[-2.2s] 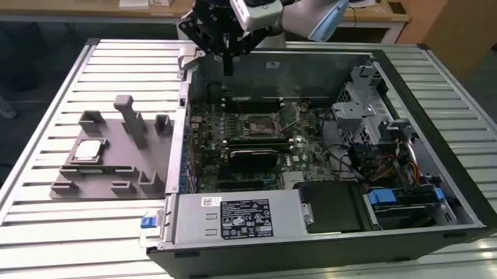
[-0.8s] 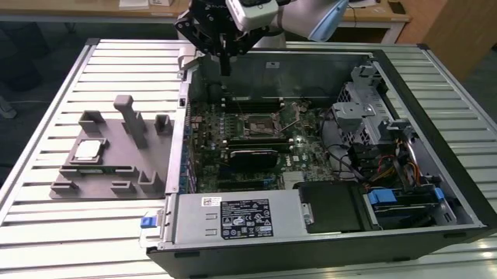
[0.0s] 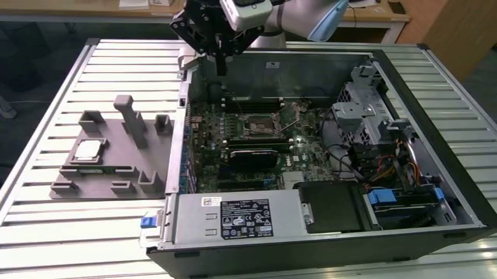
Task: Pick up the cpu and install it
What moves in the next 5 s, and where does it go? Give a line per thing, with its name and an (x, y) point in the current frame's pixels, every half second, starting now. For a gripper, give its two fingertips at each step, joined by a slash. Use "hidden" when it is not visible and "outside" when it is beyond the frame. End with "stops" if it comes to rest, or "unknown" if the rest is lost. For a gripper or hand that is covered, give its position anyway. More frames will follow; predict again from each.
gripper: (222, 81)/(222, 81) (220, 81)/(220, 81) (218, 81)/(217, 81) (215, 81)/(215, 81) (213, 81)/(212, 81) (210, 81)/(210, 81) (208, 81)/(208, 81) (205, 81)/(205, 81) (202, 81)/(201, 81) (198, 81)/(198, 81) (194, 81)/(194, 81)

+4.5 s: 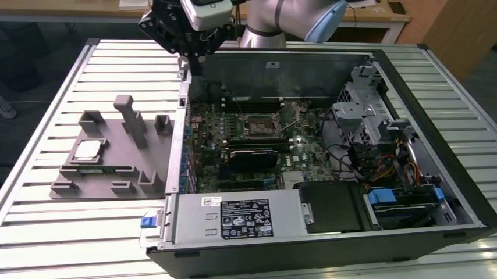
gripper: (198, 81)/(198, 81) (194, 81)/(194, 81) (190, 81)/(189, 81) (186, 81)/(185, 81) (181, 81)/(181, 81) (177, 81)/(177, 81) (173, 81)/(173, 81) (169, 81)/(169, 81) (165, 81)/(165, 81) (160, 81)/(160, 81) (155, 81)/(155, 81)

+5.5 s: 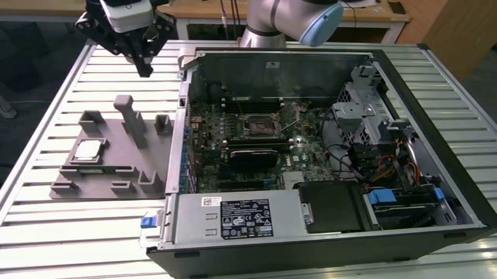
gripper: (149, 82)/(149, 82) (142, 82)/(142, 82) (135, 83)/(134, 83) (127, 83)/(127, 83) (120, 84)/(120, 84) (115, 86)/(114, 86) (111, 89)/(111, 89) (107, 91)/(107, 91) (102, 93)/(102, 93) (98, 96)/(98, 96) (95, 99)/(95, 99)

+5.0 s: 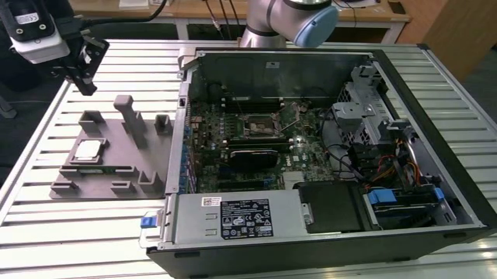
gripper: (95, 99)/(95, 99) (93, 102)/(92, 102) (90, 105)/(89, 105) (88, 108)/(88, 108) (87, 112)/(87, 112) (88, 114)/(87, 114) (88, 115)/(88, 115) (88, 115)/(88, 115) (87, 115)/(86, 115) (84, 116)/(83, 116) (83, 118)/(83, 118)

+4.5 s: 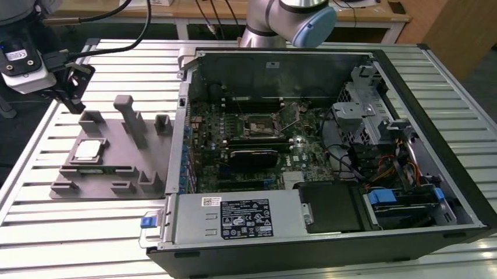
gripper: (84, 116)/(83, 116) (83, 118)/(83, 118) (84, 121)/(83, 121) (84, 123)/(83, 123) (83, 125)/(83, 125) (83, 127)/(82, 127) (83, 129)/(83, 129) (84, 132)/(84, 132) (85, 137)/(84, 137) (86, 139)/(86, 139) (87, 142)/(86, 142)

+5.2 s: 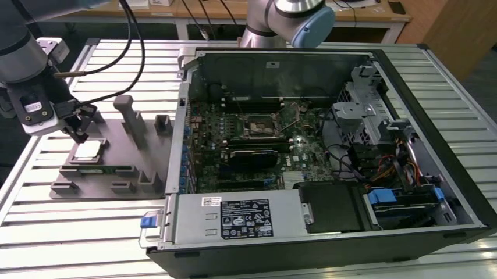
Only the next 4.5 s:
gripper: (87, 143)/(87, 143) (89, 146)/(88, 146) (90, 148)/(90, 148) (91, 149)/(90, 149) (92, 150)/(89, 150) (96, 150)/(86, 150) (102, 151)/(79, 150) stops

